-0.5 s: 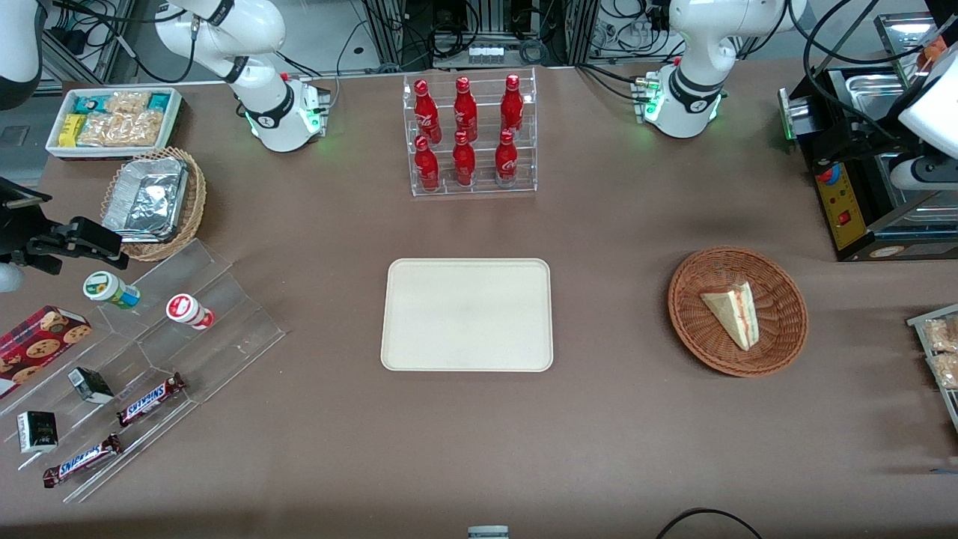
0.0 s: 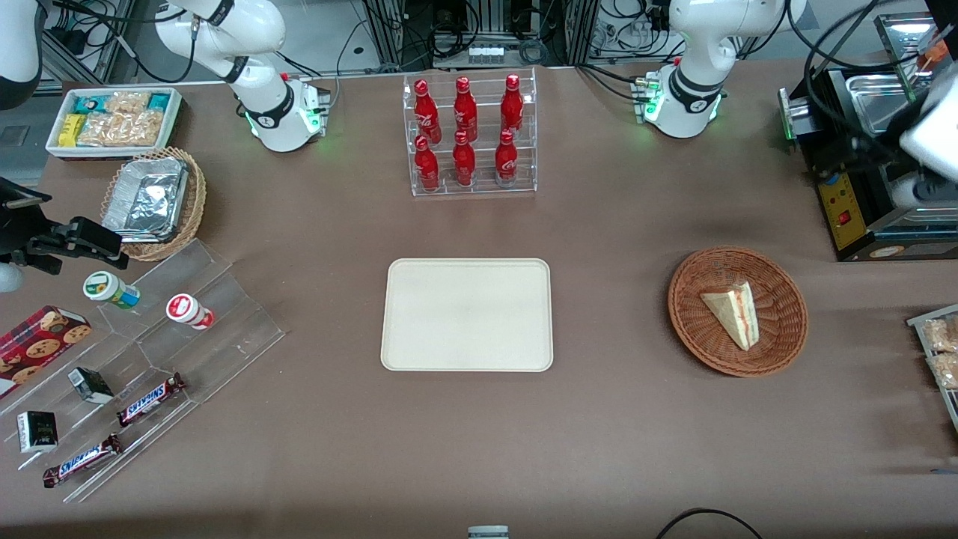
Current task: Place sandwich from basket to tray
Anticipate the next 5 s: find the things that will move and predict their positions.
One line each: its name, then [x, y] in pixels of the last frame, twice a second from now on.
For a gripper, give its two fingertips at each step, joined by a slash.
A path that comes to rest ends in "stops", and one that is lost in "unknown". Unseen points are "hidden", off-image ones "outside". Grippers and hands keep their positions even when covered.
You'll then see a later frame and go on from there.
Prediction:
triangular sandwich: [733, 313] [733, 313] [733, 313] [733, 313] [733, 313] [733, 315] [733, 317] [730, 302] [675, 300] [601, 306] [527, 311]
gripper: [818, 177]/[885, 174] [801, 258]/[849, 235] [757, 297]/[791, 271] [743, 305]/[772, 279] [733, 313]/[761, 288] [719, 313]/[748, 288] [720, 307]/[734, 296] [724, 291]/[731, 286] [685, 264]/[692, 260] [582, 258]/[589, 257] [524, 288]/[530, 288]

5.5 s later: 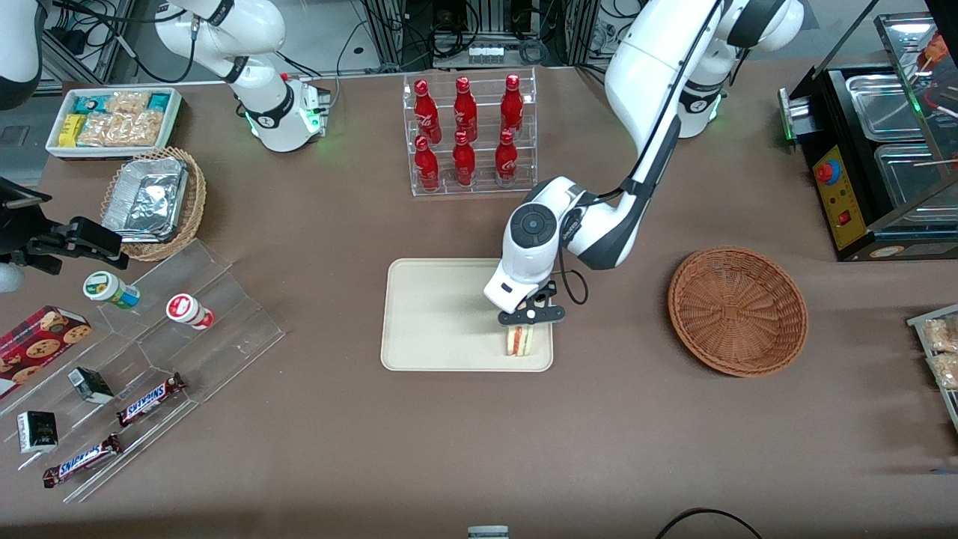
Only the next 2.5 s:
gripper: [518, 306]/[524, 305] [505, 309]/[534, 306] [543, 282]/[591, 271] [627, 276]/[677, 255] [725, 243]/[780, 224] [814, 213]/[872, 196]

